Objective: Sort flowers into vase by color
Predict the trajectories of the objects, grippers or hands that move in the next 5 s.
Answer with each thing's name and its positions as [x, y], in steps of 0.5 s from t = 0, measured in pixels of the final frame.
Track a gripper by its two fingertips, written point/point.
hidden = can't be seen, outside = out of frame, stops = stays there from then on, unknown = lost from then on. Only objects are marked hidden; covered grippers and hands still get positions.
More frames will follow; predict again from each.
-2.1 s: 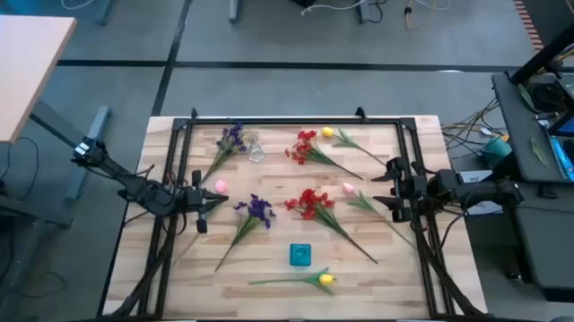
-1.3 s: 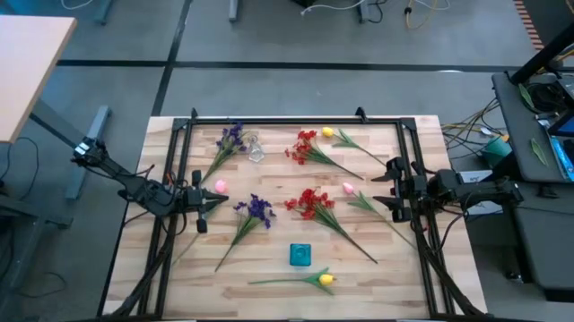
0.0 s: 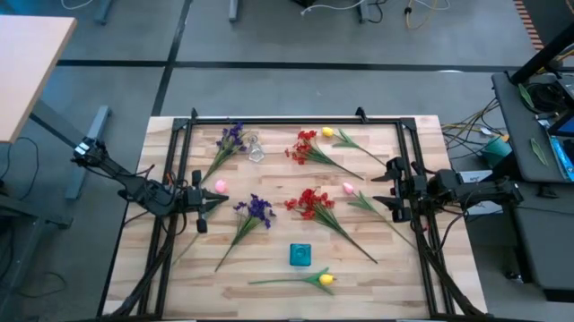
red flower bunch: [320, 215] [320, 215] [320, 215] [320, 215] [320, 215] [320, 215] [320, 215] [319, 215] [317, 211] [310, 192] [309, 187]
robot's left gripper: [229, 199]/[229, 199] [225, 190]/[225, 190] [231, 192]/[231, 192] [239, 195]/[239, 195] stops
robot's right gripper: [369, 198]/[368, 183] [371, 188]/[367, 178] [360, 188]/[359, 182] [352, 195]/[358, 188] [338, 211]/[348, 200] [329, 228]/[338, 214] [329, 231]/[338, 218] [331, 226]/[333, 223] [331, 224]/[332, 224] [321, 196]/[321, 196] [330, 207]/[330, 207]

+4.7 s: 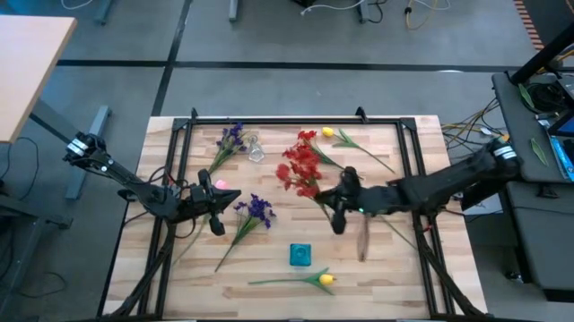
red flower bunch: [306, 180] [313, 193] [319, 206] [315, 216] [305, 224] [317, 225] stops
purple flower bunch: [250, 222] [250, 222] [250, 222] [250, 222] [250, 222] [250, 222] [250, 222] [252, 223] [253, 220] [244, 218] [236, 265]
robot's left gripper: [241, 193]/[241, 193] [242, 193]/[242, 193] [242, 193]/[242, 193] [242, 193]/[242, 193] [242, 193]/[242, 193] [246, 198]/[249, 207] [229, 223]/[238, 237] [233, 233]/[242, 244] [235, 234]/[235, 235] [234, 224]/[234, 224] [243, 279]/[243, 279]
robot's right gripper: [315, 197]/[315, 196] [333, 214]/[333, 214] [314, 226]/[314, 225] [310, 228]/[309, 220] [309, 234]/[308, 220] [328, 237]/[329, 224] [350, 256]/[350, 244] [352, 266]/[353, 254] [353, 268]/[352, 255] [356, 269]/[355, 254] [351, 287]/[345, 268]

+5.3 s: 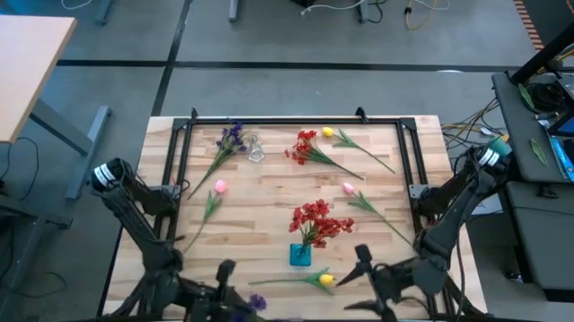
purple flower bunch: [245, 312] [283, 306] [288, 306] [293, 307] [304, 297] [309, 273] [309, 259] [307, 255] [306, 253] stops
robot's left gripper: [257, 314]/[257, 315] [279, 303]/[279, 303] [293, 301]/[293, 301] [298, 295]/[298, 300] [285, 275]/[288, 295] [267, 260]/[268, 277] [246, 233]/[247, 244] [239, 225]/[243, 235] [224, 219]/[231, 229] [218, 217]/[229, 229] [216, 218]/[227, 230]
robot's right gripper: [342, 308]/[335, 288] [307, 316]/[305, 294] [291, 320]/[287, 294] [288, 308]/[287, 302] [297, 296]/[297, 295] [299, 266]/[300, 266] [295, 248]/[296, 247] [296, 251]/[298, 243] [297, 263]/[302, 245] [299, 260]/[305, 240] [306, 262]/[312, 243]

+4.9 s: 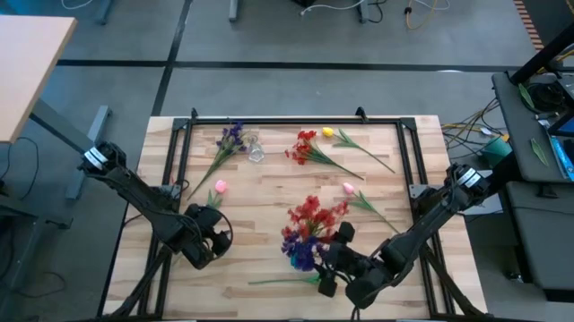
purple flower bunch: [301, 250] [303, 261] [301, 263] [298, 260] stops
pink tulip: [207, 213] [207, 213] [207, 213] [207, 213] [207, 213] [221, 213] [234, 197] [237, 158] [236, 118] [243, 106] [248, 101]
robot's left gripper: [218, 218]/[229, 230] [212, 219]/[224, 231] [204, 215]/[216, 226] [199, 213]/[210, 222] [204, 218]/[207, 220] [214, 222]/[214, 222] [230, 195]/[230, 195] [230, 173]/[230, 173] [239, 123]/[239, 123] [246, 113]/[246, 113] [250, 109]/[250, 109]
robot's right gripper: [305, 259]/[312, 240] [308, 266]/[314, 247] [314, 278]/[318, 258] [319, 285]/[321, 265] [325, 280]/[326, 259] [335, 270]/[336, 249] [347, 254]/[344, 230] [340, 188]/[343, 166] [338, 167]/[341, 147] [338, 173]/[342, 154] [343, 176]/[346, 158]

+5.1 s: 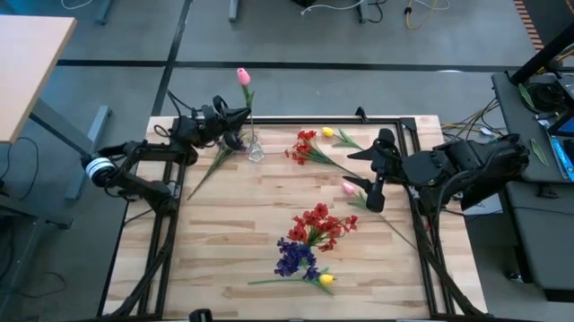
pink tulip: [248, 100] [254, 109] [267, 128] [264, 137] stops
pink tulip: [372, 209] [372, 209] [372, 209] [372, 209] [372, 209] [372, 209] [371, 206] [358, 168] [336, 126] [313, 118] [288, 123]
robot's left gripper: [251, 109]/[251, 109] [251, 110]/[252, 113] [246, 117]/[249, 126] [242, 128]/[244, 137] [239, 130]/[239, 140] [239, 130]/[240, 140] [239, 129]/[240, 140] [246, 129]/[244, 142] [256, 119]/[255, 133] [275, 122]/[271, 141] [300, 122]/[296, 139]
robot's right gripper: [342, 176]/[345, 158] [342, 170]/[347, 153] [352, 159]/[361, 147] [359, 178]/[369, 169] [358, 198]/[367, 191] [362, 207]/[369, 201] [361, 204]/[362, 204] [352, 170]/[352, 170] [328, 116]/[328, 116] [303, 121]/[303, 120] [284, 125]/[284, 124]

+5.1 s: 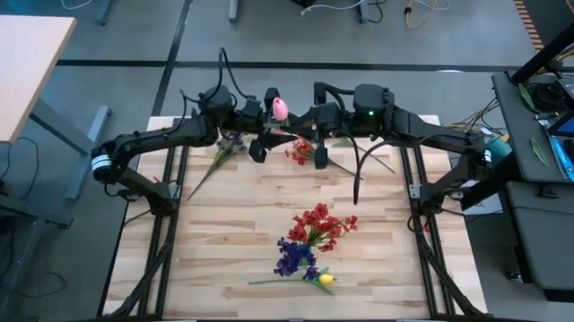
pink tulip: [283, 124] [282, 114] [266, 109] [240, 104] [238, 95] [245, 93] [249, 99] [255, 118] [258, 118] stops
robot's left gripper: [301, 121]/[297, 138] [297, 129]/[297, 130] [275, 122]/[275, 122] [250, 118]/[250, 118] [247, 102]/[247, 102] [252, 102]/[252, 102] [254, 103]/[255, 105] [250, 107]/[253, 113] [233, 128]/[235, 136] [238, 158]/[239, 167] [242, 169]/[243, 177]
robot's right gripper: [283, 126]/[283, 126] [282, 123]/[282, 118] [301, 117]/[305, 100] [303, 123]/[307, 106] [304, 125]/[308, 107] [304, 126]/[308, 108] [304, 127]/[308, 108] [305, 129]/[309, 110] [319, 115]/[326, 99] [331, 117]/[339, 104] [333, 142]/[340, 131]

